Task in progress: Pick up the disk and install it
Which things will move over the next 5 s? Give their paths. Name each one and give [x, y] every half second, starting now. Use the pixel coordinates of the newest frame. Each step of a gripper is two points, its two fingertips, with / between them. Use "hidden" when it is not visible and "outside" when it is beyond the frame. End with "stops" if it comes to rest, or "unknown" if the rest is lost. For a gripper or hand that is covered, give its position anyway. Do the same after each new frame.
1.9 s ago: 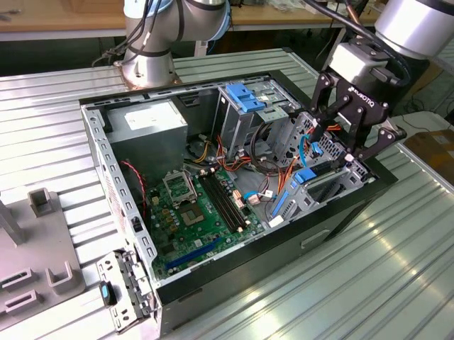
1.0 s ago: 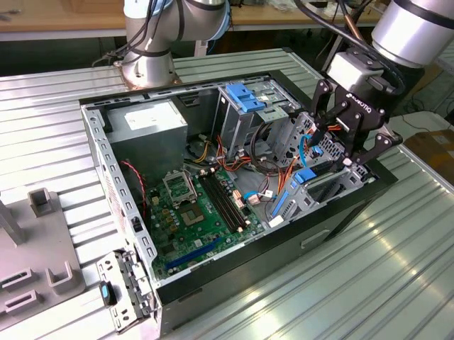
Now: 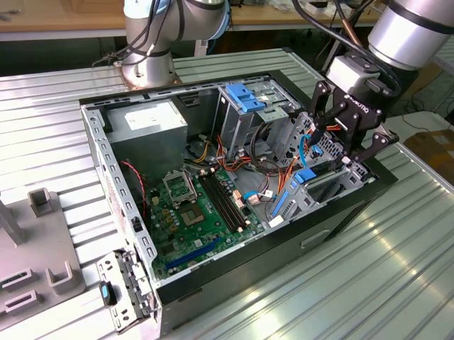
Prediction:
gripper: [314, 143]/[335, 165] [313, 146]/[334, 168] [313, 147]/[334, 168] [313, 148]/[334, 169] [313, 148]/[334, 169] [316, 146]/[337, 167] [315, 144]/[336, 164] [317, 143]/[337, 163] [314, 138]/[333, 159] [314, 139]/[333, 159] [318, 144]/[327, 155]

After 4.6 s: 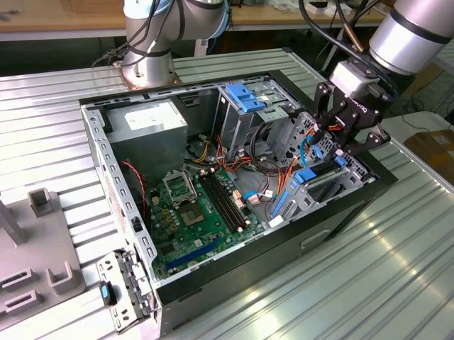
gripper: [315, 140]/[331, 158] [318, 144]/[327, 154] [323, 134]/[333, 145] [329, 139]/[339, 150] [326, 141]/[336, 152] [326, 146]/[335, 157] [322, 146]/[331, 157] [320, 149]/[328, 160] [316, 144]/[324, 156] [314, 139]/[321, 151] [314, 138]/[321, 150]

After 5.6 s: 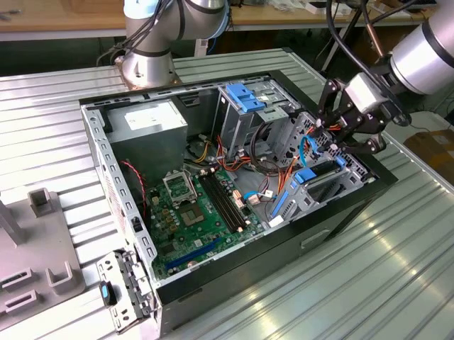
gripper: [316, 135]/[323, 147] [318, 137]/[325, 149] [320, 139]/[327, 152] [320, 140]/[327, 152] [319, 146]/[327, 158] [317, 147]/[325, 159] [317, 148]/[324, 160] [317, 150]/[322, 158] [320, 153]/[320, 154] [319, 153]/[320, 154] [314, 144]/[320, 154]

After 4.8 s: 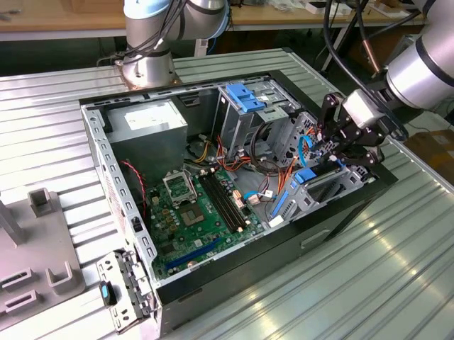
gripper: [316, 148]/[322, 158] [314, 144]/[320, 154] [316, 148]/[318, 151] [316, 148]/[318, 151] [317, 148]/[319, 151] [321, 147]/[323, 150] [325, 154]/[328, 157] stops

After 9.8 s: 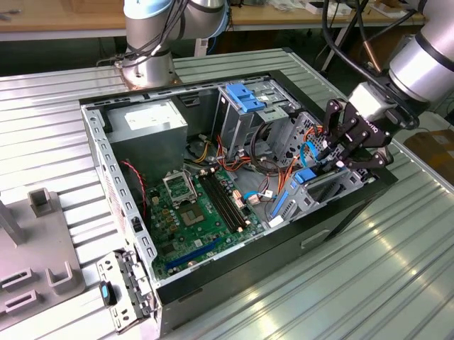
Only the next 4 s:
gripper: [322, 158]/[328, 167] [322, 157]/[329, 166] [326, 152]/[333, 161] [330, 146]/[337, 155] [334, 140]/[341, 150] [334, 140]/[341, 150] [328, 138]/[335, 147] [316, 127]/[323, 136] [309, 120]/[316, 128]

